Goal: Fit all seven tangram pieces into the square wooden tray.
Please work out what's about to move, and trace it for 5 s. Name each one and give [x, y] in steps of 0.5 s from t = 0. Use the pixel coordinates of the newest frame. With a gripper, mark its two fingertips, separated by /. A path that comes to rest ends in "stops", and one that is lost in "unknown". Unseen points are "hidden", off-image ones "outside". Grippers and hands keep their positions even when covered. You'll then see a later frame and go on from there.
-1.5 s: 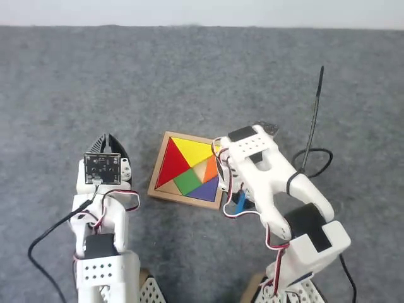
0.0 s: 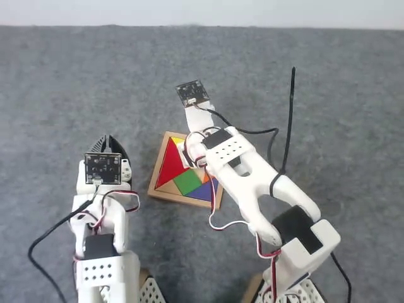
left gripper: [105, 134]/[110, 134] [105, 134]/[110, 134] [105, 134]/[110, 134] [105, 134]/[110, 134] [105, 134]/[110, 134] [131, 150]/[137, 149] [124, 188]/[129, 189] stops
right gripper: [200, 169]/[208, 166] [199, 170]/[207, 167] [197, 171]/[206, 168] [216, 166]/[226, 163] [249, 177]/[259, 173] [274, 177]/[285, 177] [282, 205]/[290, 205] stops

